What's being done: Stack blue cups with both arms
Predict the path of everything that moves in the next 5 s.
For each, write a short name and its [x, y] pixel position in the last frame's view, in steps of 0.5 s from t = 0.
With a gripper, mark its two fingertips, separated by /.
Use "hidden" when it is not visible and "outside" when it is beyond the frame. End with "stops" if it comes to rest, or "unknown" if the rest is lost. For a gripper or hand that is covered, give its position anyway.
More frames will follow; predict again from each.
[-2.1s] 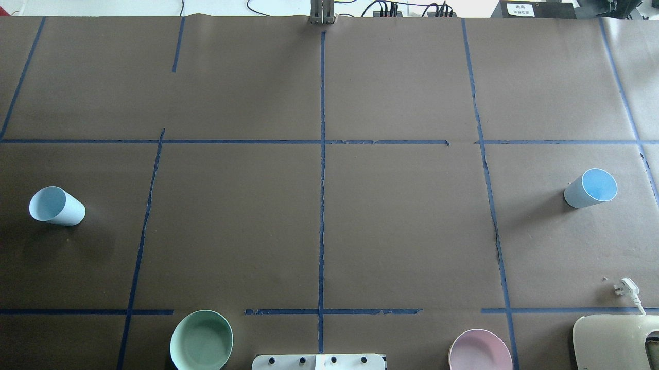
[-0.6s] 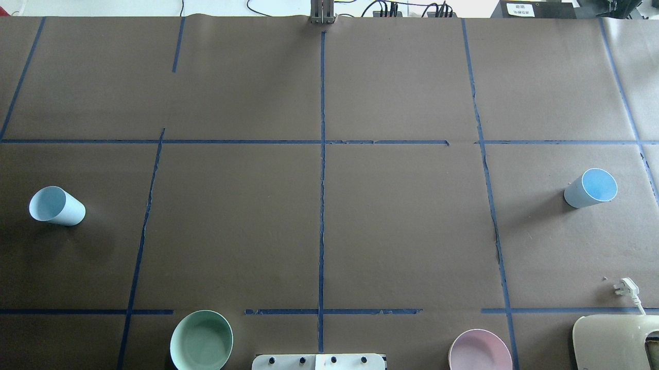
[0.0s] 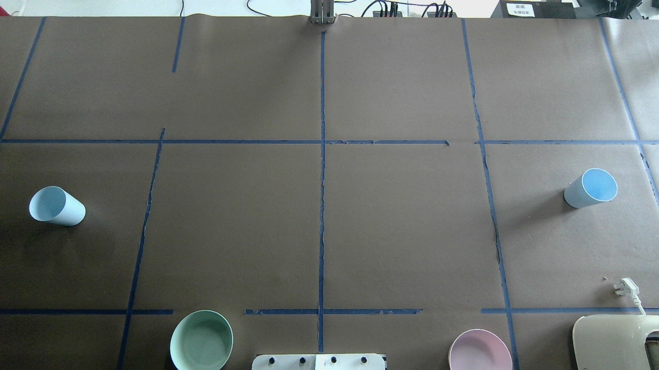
light blue cup: [57, 207] [57, 207] [57, 207] [57, 207] [63, 206] [101, 183] [172, 183] [255, 191] [318, 198] stops
robot's left gripper: outside/[15, 161] [12, 186]/[50, 186] [14, 203]/[52, 203] [23, 210]/[55, 209] [47, 213]/[49, 212] [77, 195]/[78, 195] [187, 175]/[188, 175] [276, 197]/[278, 196] [304, 203]/[306, 203] [303, 208]/[315, 206] [271, 192]/[311, 187]

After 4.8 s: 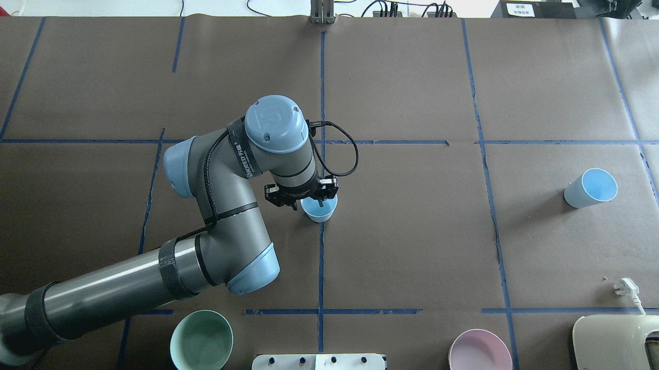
blue cup: [591, 188] [591, 188] [591, 188] [591, 188] [591, 188] [591, 188] [591, 188] [590, 187] [579, 181] [534, 154] [433, 145]
robot's left gripper: [289, 199]/[321, 195] [204, 170]/[247, 171] [31, 128]/[73, 141] outside outside outside stops
robot's right gripper: outside outside outside outside [653, 159]/outside [614, 172]/[651, 170] [600, 188]/[635, 184] [596, 193]/[614, 190] [592, 184]/[593, 184] [528, 145]/[529, 145] [430, 144]/[431, 144]

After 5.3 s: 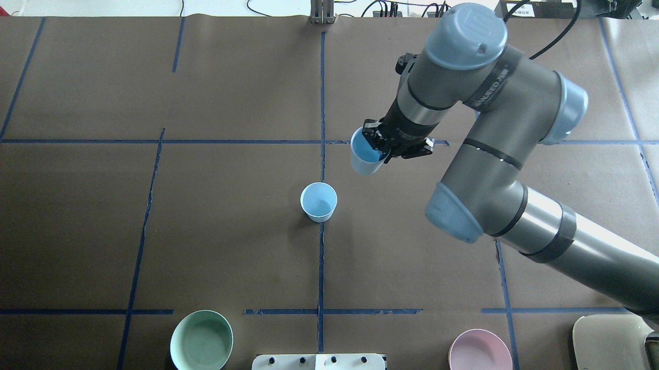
blue cup: [369, 150] [325, 184] [320, 192] [319, 197] stops
robot's right gripper: [385, 158]/[386, 158] [334, 197]/[336, 197] [330, 201]/[332, 202] [321, 194]/[347, 201] [345, 168]/[387, 175] [483, 122]/[523, 119] [629, 132]/outside outside outside stops

